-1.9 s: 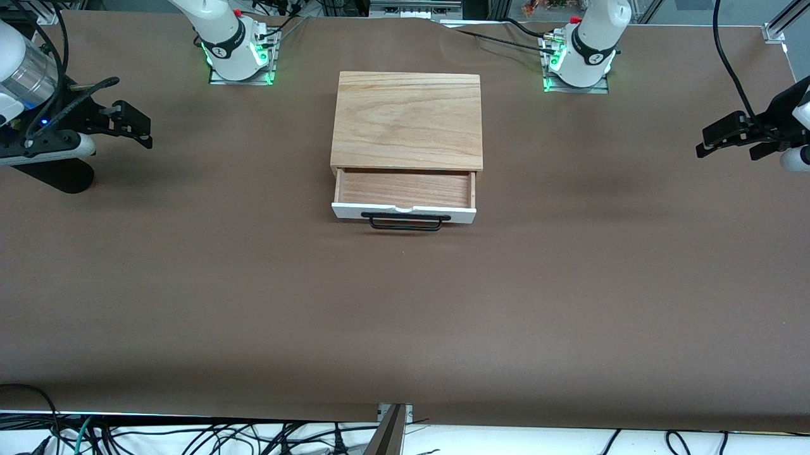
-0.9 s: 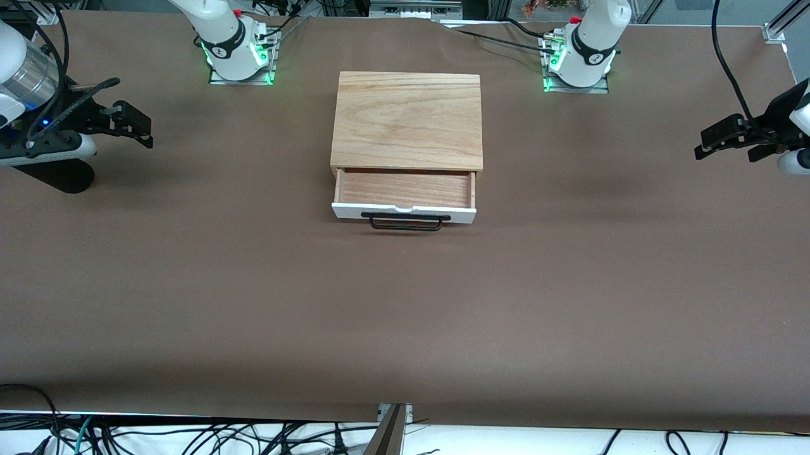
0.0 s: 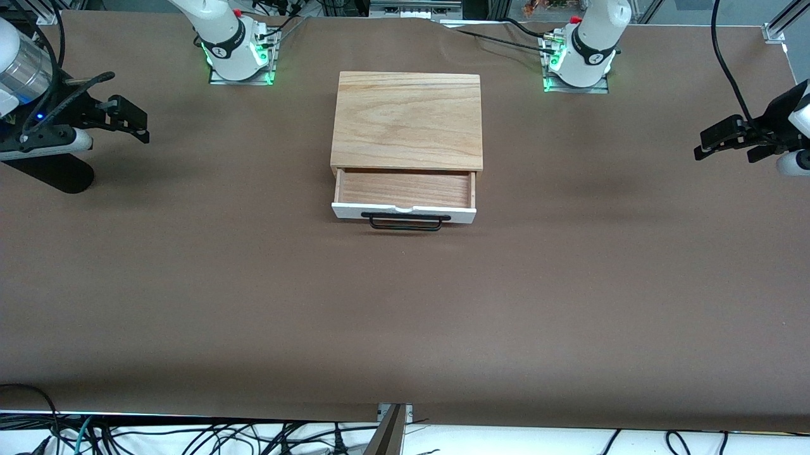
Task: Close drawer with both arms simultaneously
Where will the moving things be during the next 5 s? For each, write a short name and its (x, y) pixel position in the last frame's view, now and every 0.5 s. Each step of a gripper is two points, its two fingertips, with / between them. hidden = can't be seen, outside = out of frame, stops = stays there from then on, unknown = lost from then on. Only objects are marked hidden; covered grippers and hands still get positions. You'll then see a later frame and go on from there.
robot's left gripper: (696, 155)/(746, 157) (696, 155)/(746, 157) (684, 164)/(732, 166) (639, 181)/(679, 184) (597, 210)/(634, 213) (515, 227)/(551, 229) (479, 235)/(514, 240) (447, 229)/(481, 235) (433, 221)/(466, 228) (430, 216)/(463, 224) (435, 197)/(468, 205)
robot's right gripper: (94, 146)/(145, 140) (115, 153)/(163, 145) (219, 215)/(255, 206) (302, 241)/(335, 234) (337, 242)/(366, 238) (343, 237)/(371, 233) (344, 224)/(373, 219) (344, 220)/(373, 214) (344, 219)/(373, 213) (344, 217)/(373, 212) (348, 200)/(376, 194)

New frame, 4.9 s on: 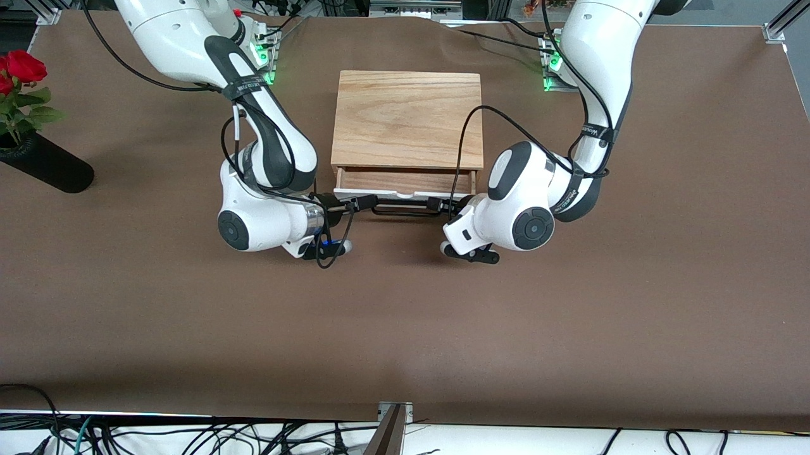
robot's left gripper: (433, 203)/(466, 210) (440, 182)/(473, 190) (442, 176)/(475, 183) (443, 176)/(476, 183) (466, 193)/(501, 200) (562, 226)/(600, 227) (627, 225)/(671, 222) (682, 193)/(732, 188) (695, 163)/(744, 158) (684, 164)/(733, 162) (683, 164)/(732, 163)
robot's right gripper: (347, 206)/(375, 200) (351, 187)/(379, 181) (352, 183)/(380, 176) (319, 211)/(348, 205) (234, 227)/(272, 220) (124, 181)/(174, 178) (114, 184)/(165, 180) (137, 184)/(186, 178) (130, 170)/(178, 165) (129, 169)/(177, 166) (118, 170)/(167, 168)

